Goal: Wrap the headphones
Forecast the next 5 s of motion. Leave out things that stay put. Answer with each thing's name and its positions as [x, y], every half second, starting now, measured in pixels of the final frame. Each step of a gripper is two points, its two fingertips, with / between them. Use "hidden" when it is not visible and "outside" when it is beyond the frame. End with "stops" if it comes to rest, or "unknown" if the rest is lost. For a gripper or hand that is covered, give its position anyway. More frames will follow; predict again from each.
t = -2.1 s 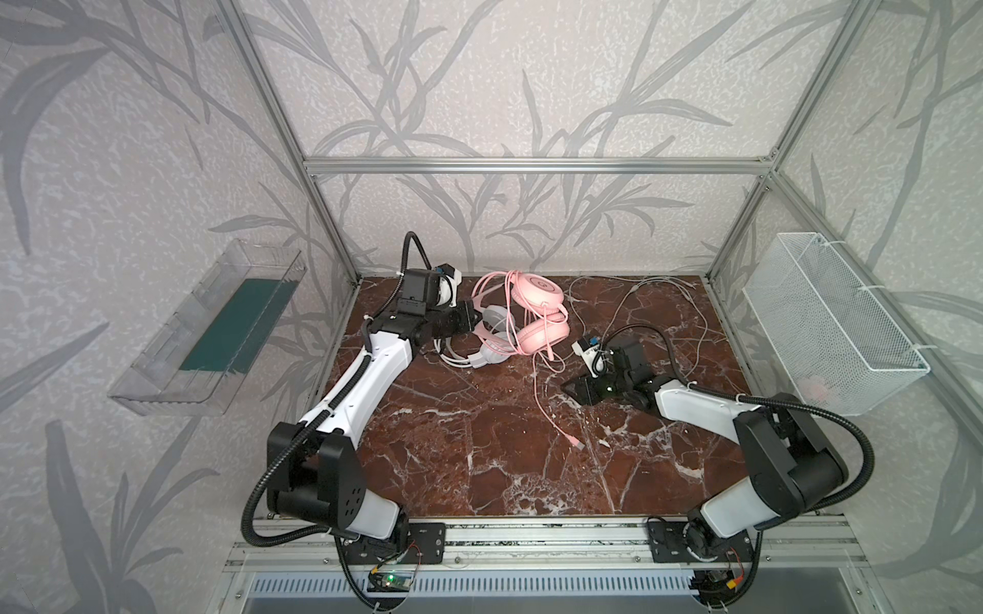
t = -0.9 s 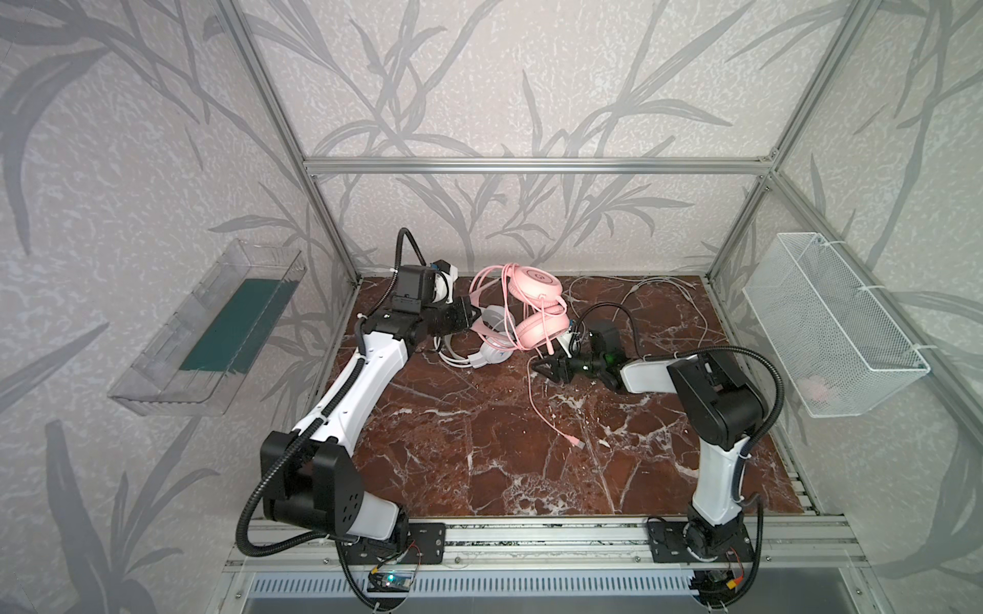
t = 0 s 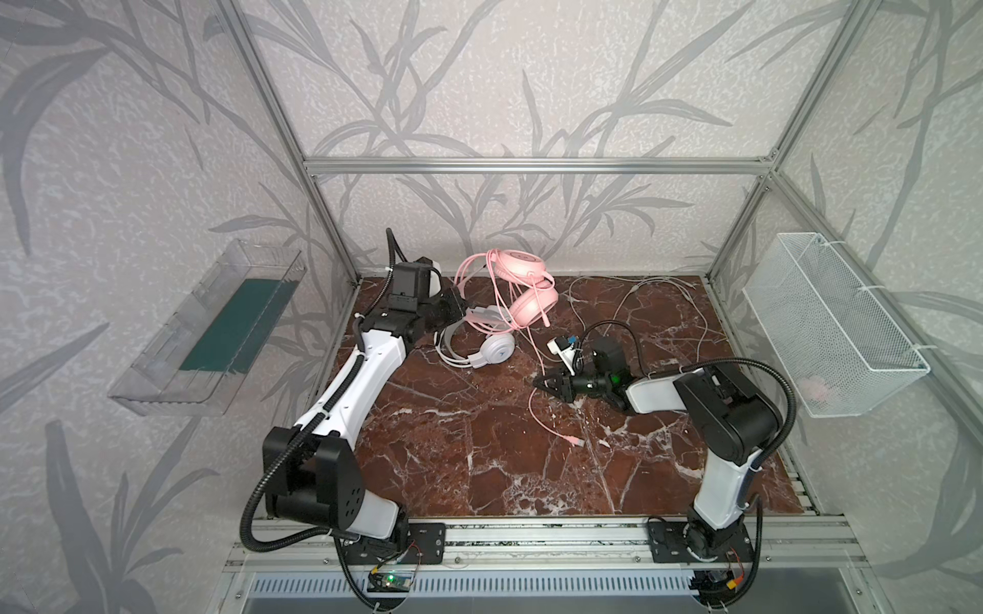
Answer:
pink headphones: [508, 290] [501, 286] [498, 281] [504, 298] [510, 316] [513, 332] [522, 348] [531, 356] [536, 361] stops
robot's left gripper: [466, 302]/[466, 302] [459, 301]/[459, 301] [456, 297]/[457, 297] [450, 301]/[450, 301] [460, 319]/[460, 319] [475, 324]/[475, 324] [483, 330]/[483, 330] [493, 336]/[493, 336] [499, 339]/[500, 339] stops
robot's right gripper: [534, 383]/[535, 381] [533, 399]/[534, 397] [534, 415]/[535, 413] [528, 421]/[528, 419] [529, 411]/[529, 409] [549, 393]/[549, 391] [551, 369]/[550, 367] [556, 342]/[556, 340] [549, 329]/[549, 327] [549, 320]/[550, 317] [552, 322]/[557, 316]

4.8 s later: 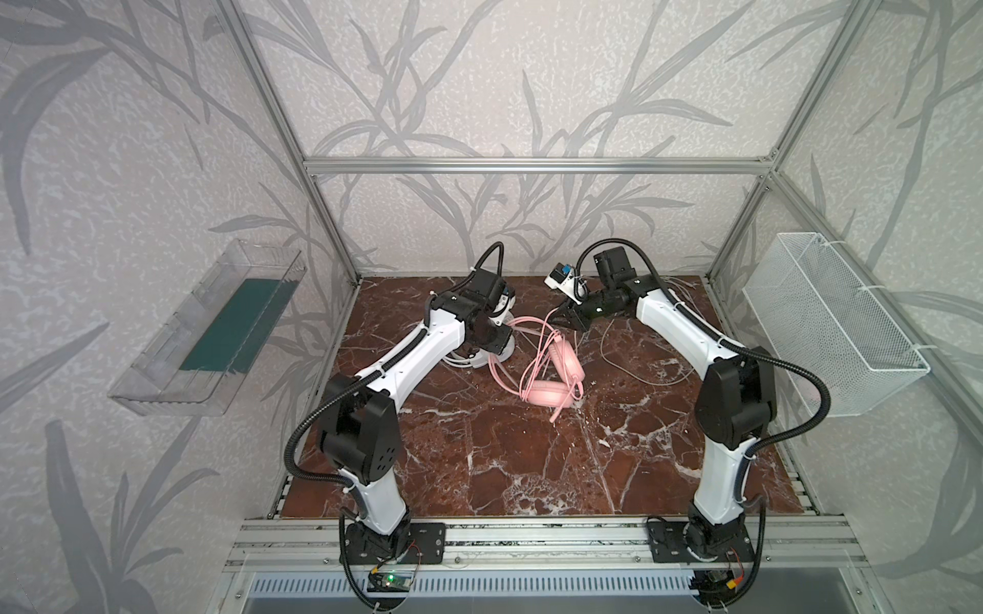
pink headphones: [538, 362] [539, 364] [543, 360] [545, 355] [543, 348] [540, 340] [533, 333] stops
robot's left gripper: [502, 342]/[502, 342] [502, 344]/[502, 344] [505, 340]/[505, 340] [506, 338]/[506, 338] [504, 335]/[504, 335] [499, 331]/[499, 331] [487, 332]/[487, 332] [482, 339]/[482, 339] stops
robot's right gripper: [549, 320]/[552, 314] [554, 334]/[560, 329] [553, 356]/[563, 355] [551, 374]/[561, 376] [544, 374]/[551, 376] [548, 390]/[550, 390] [559, 403]/[561, 403] [560, 414]/[562, 413] [575, 412]/[577, 410] [574, 407]/[576, 405] [564, 404]/[566, 400]

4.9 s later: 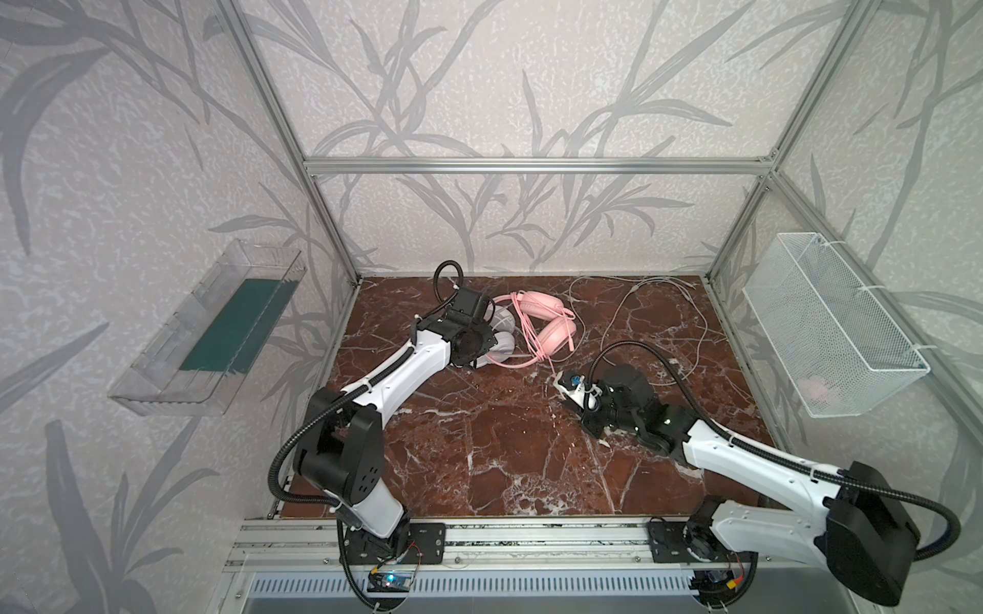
pink headphones: [531, 328] [539, 335] [550, 342] [552, 354] [554, 366] [558, 383] [562, 394] [564, 400] stops
robot's left gripper: [483, 343]/[483, 343] [487, 343]/[487, 343] [499, 346]/[500, 346] [507, 353]/[507, 353] [513, 363]/[514, 363] [524, 374]/[524, 374] [524, 383]/[525, 383] [522, 391]/[523, 391] stops
robot's right gripper: [563, 404]/[564, 400] [569, 406]/[570, 402] [577, 417]/[576, 413] [574, 413]/[572, 409] [567, 414]/[564, 410] [555, 410]/[553, 407] [551, 402]/[550, 399] [554, 400]/[552, 397] [551, 404]/[550, 401] [538, 403]/[537, 400] [525, 405]/[524, 401]

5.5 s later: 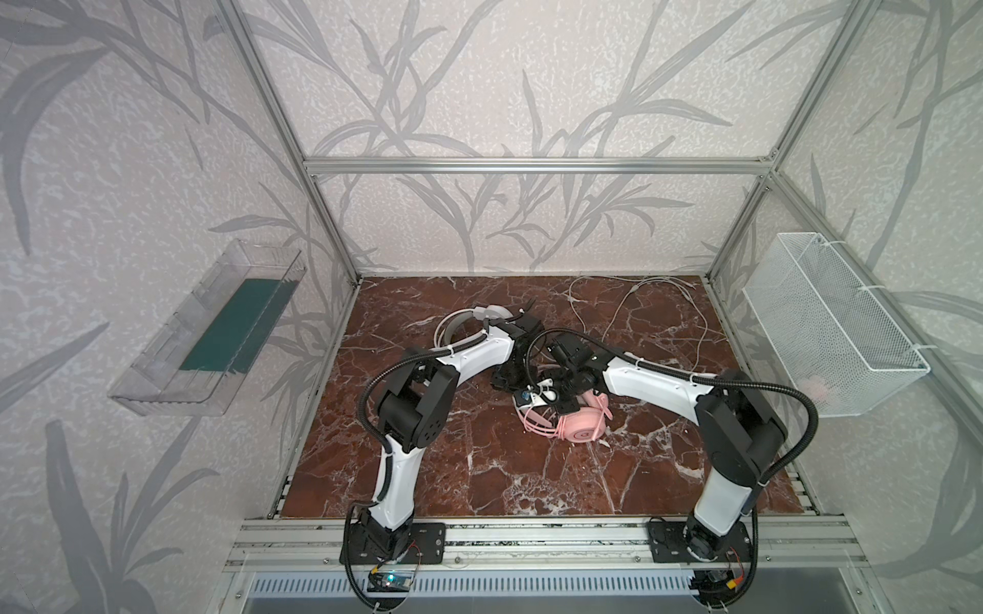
pink headphones: [564, 405] [565, 407] [565, 408] [564, 408] [536, 408] [508, 407] [484, 418] [468, 419] [462, 419] stops
robot's left gripper: [522, 397]/[523, 397] [523, 397]/[523, 397] [523, 398]/[523, 398] [520, 398]/[520, 398] [496, 405]/[496, 405] [459, 406]/[459, 406] [435, 414]/[436, 414] [416, 414]/[420, 415] [408, 414]/[424, 418] [415, 419]/[431, 421] [404, 417]/[428, 416]
robot's right gripper: [539, 406]/[538, 403] [555, 409]/[552, 401] [556, 411]/[550, 390] [558, 410]/[555, 367] [562, 373]/[578, 333] [563, 360]/[586, 326] stops

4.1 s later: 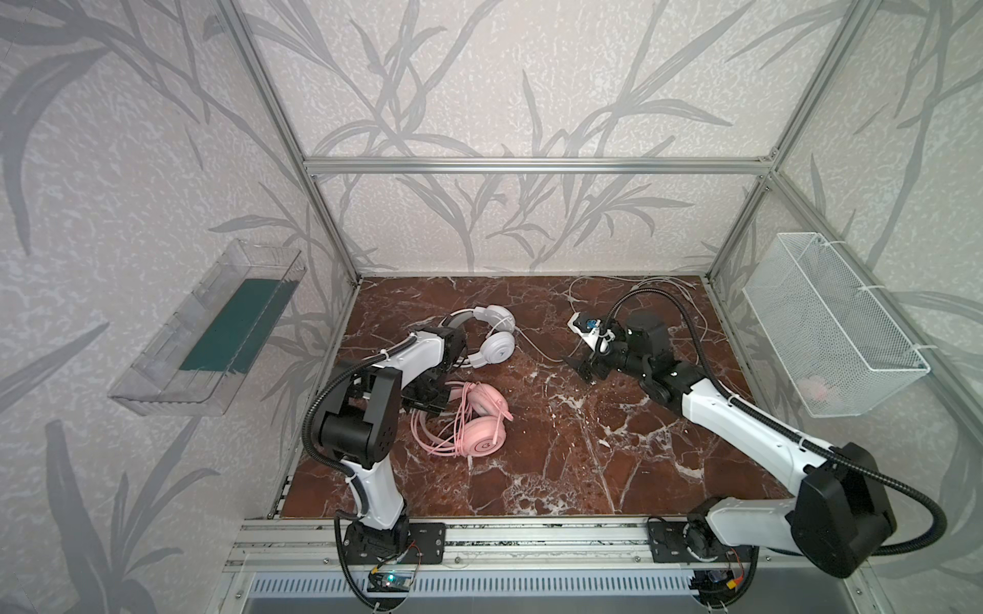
robot's left gripper: [409, 414]/[425, 418] [415, 420]/[431, 422] [403, 417]/[427, 414] [416, 434]/[434, 428] [429, 431]/[443, 426] [428, 425]/[449, 419] [418, 366]/[451, 355] [424, 354]/[456, 343] [435, 352]/[460, 344] [439, 347]/[450, 344] [450, 339]/[450, 339]
robot's right gripper: [563, 356]/[587, 323] [563, 357]/[587, 324] [563, 358]/[586, 325] [563, 359]/[586, 326] [563, 359]/[586, 326] [564, 360]/[588, 327] [564, 358]/[589, 326] [559, 350]/[586, 324] [559, 353]/[587, 328] [562, 353]/[591, 329] [577, 357]/[604, 337]

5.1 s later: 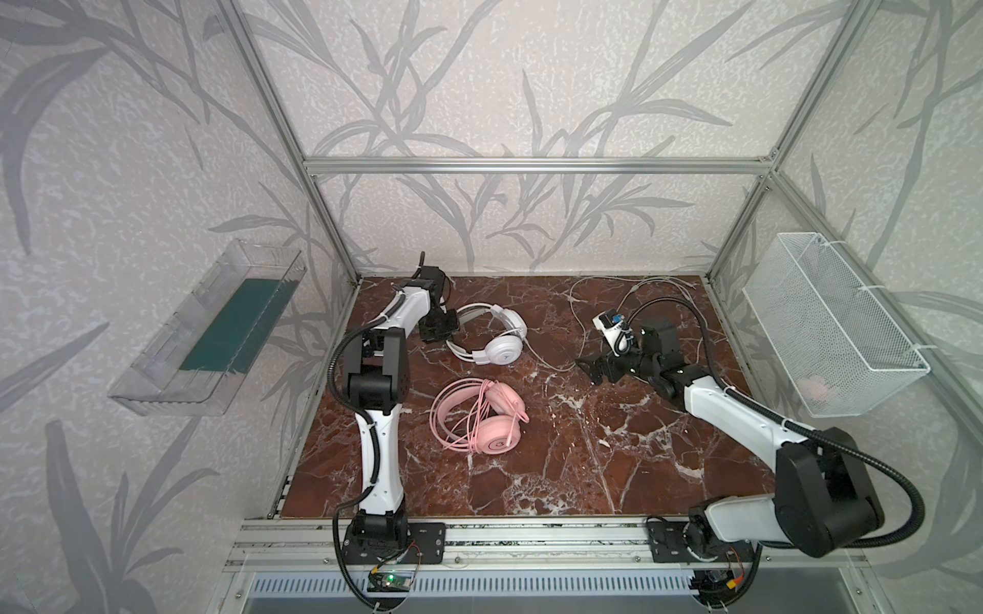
white headphones: [488, 333] [496, 311] [501, 318] [501, 332] [501, 334] [501, 333] [501, 333] [503, 331] [506, 328] [509, 315] [511, 303]
robot's left gripper: [451, 334]/[452, 334] [458, 296]/[459, 296] [463, 328]/[463, 328] [466, 342]/[466, 342] [461, 347]/[475, 340] [457, 331]/[473, 328] [459, 342]/[475, 340] [464, 344]/[466, 344] [468, 334]/[468, 334] [473, 312]/[474, 312] [473, 307]/[473, 307]
robot's right gripper: [576, 361]/[602, 340] [558, 354]/[577, 331] [550, 334]/[572, 315] [561, 336]/[585, 317] [566, 337]/[591, 315] [568, 341]/[594, 319] [569, 340]/[595, 319] [570, 345]/[595, 322] [567, 356]/[586, 332] [559, 347]/[577, 323] [553, 336]/[572, 314]

